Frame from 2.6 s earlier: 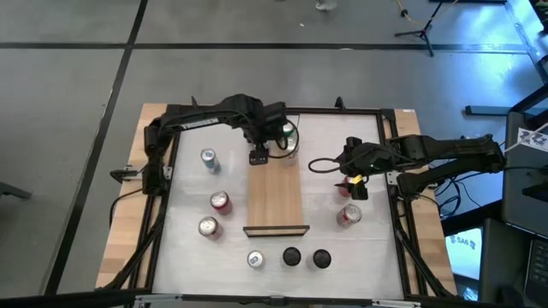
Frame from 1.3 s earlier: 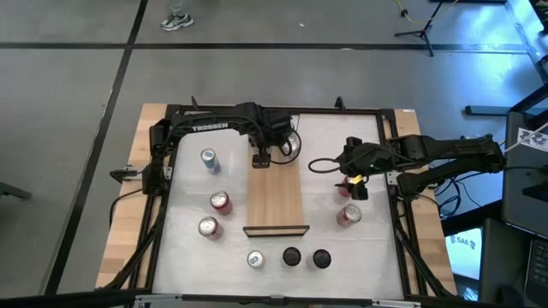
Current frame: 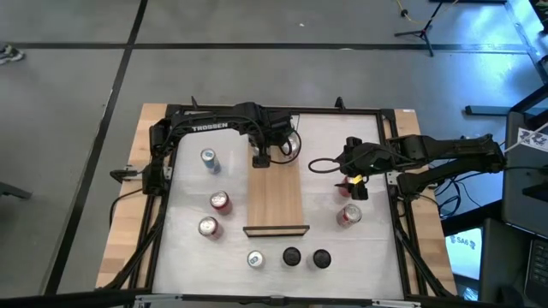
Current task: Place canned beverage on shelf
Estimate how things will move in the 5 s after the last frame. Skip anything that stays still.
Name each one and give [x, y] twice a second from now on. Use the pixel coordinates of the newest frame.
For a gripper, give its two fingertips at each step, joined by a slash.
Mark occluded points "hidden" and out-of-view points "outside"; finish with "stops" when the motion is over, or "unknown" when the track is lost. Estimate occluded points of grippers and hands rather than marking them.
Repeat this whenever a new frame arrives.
robot's left gripper: [265, 140]/[265, 160] [265, 139]/[265, 160] [267, 139]/[266, 161] [273, 119]/[273, 143] [254, 118]/[257, 142] [247, 124]/[252, 148] [241, 160]/[247, 185] [213, 176]/[226, 196] [207, 184]/[219, 203] [210, 182]/[223, 202] [213, 186]/[226, 204]

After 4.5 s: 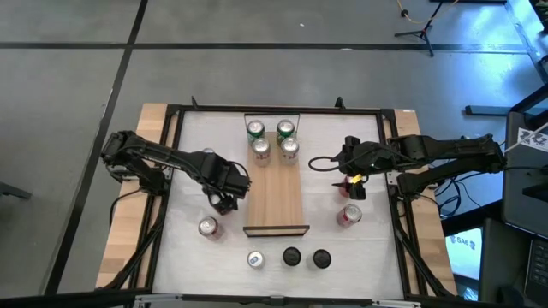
red beverage can: [221, 203] [221, 203] [221, 203] [223, 201] [232, 190] [242, 179] [251, 175] [256, 174] stops
robot's left gripper: [210, 182]/[223, 202] [213, 186]/[226, 204] [212, 190]/[224, 209] [214, 189]/[226, 207] [215, 194]/[223, 207] [230, 170]/[236, 184] [244, 158]/[250, 172] [249, 160]/[253, 174] [252, 159]/[253, 174] [255, 158]/[251, 174] [256, 159]/[250, 174]

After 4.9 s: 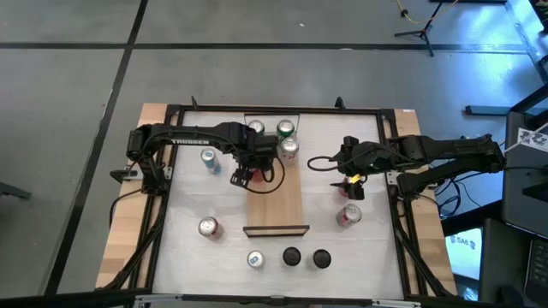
robot's left gripper: [256, 159]/[250, 173] [262, 162]/[253, 176] [261, 161]/[251, 174] [260, 162]/[250, 175] [263, 162]/[252, 176] [263, 161]/[252, 176] [264, 161]/[253, 176] [265, 159]/[253, 176] [265, 158]/[253, 176] [265, 153]/[255, 174] [252, 143]/[251, 167]

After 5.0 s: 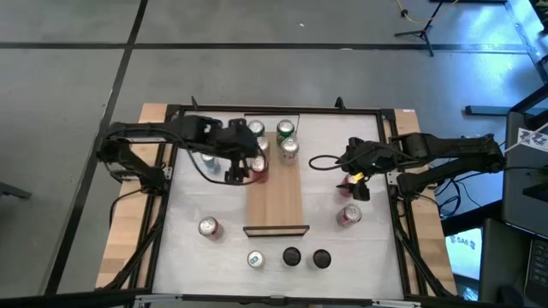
red beverage can: [349, 186] [349, 186] [349, 186] [350, 186] [351, 186] [351, 186] [351, 186] [351, 186] [350, 187] [350, 188] [338, 189]
robot's left gripper: [252, 143]/[251, 167] [237, 151]/[240, 174] stops
robot's right gripper: [337, 186]/[336, 164] [352, 189]/[352, 168] [356, 194]/[356, 174] [354, 194]/[355, 174] [353, 193]/[352, 173] [357, 191]/[351, 171] [361, 190]/[353, 171] [358, 191]/[350, 172] [356, 194]/[348, 176] [355, 195]/[349, 178] [344, 193]/[341, 176]

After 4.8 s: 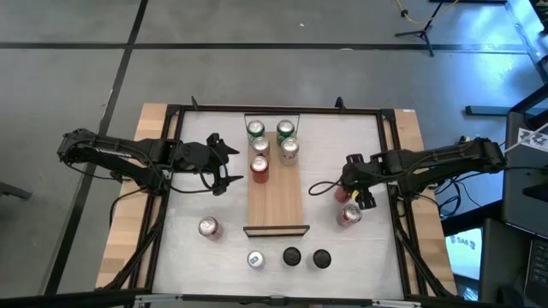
red beverage can: [346, 191] [327, 187] [308, 175] [295, 170] [290, 172] [289, 171] [289, 171] [290, 171] stops
robot's right gripper: [349, 195]/[345, 179] [332, 190]/[331, 173] [306, 178]/[307, 160] [297, 172]/[300, 156] [292, 174]/[294, 158] stops

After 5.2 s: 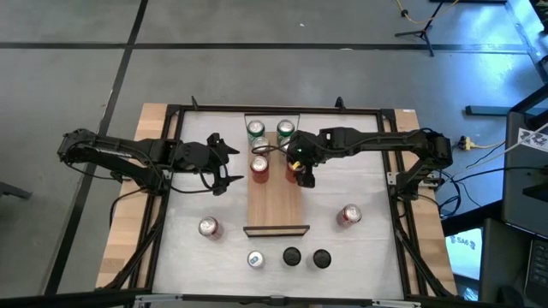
robot's left gripper: [240, 153]/[244, 176] [240, 153]/[244, 176] [240, 153]/[244, 176] [240, 153]/[244, 176] [240, 153]/[244, 176] [240, 153]/[244, 176] [240, 153]/[244, 176] [240, 153]/[244, 176] [240, 153]/[244, 176] [241, 160]/[245, 181] [237, 197]/[235, 221]
robot's right gripper: [294, 176]/[295, 155] [294, 176]/[295, 155] [296, 171]/[297, 149] [318, 168]/[319, 146] [320, 175]/[323, 154] [308, 173]/[313, 154] [304, 170]/[310, 151] [297, 169]/[303, 150] [299, 168]/[305, 149] [309, 167]/[314, 146] [309, 167]/[314, 147]

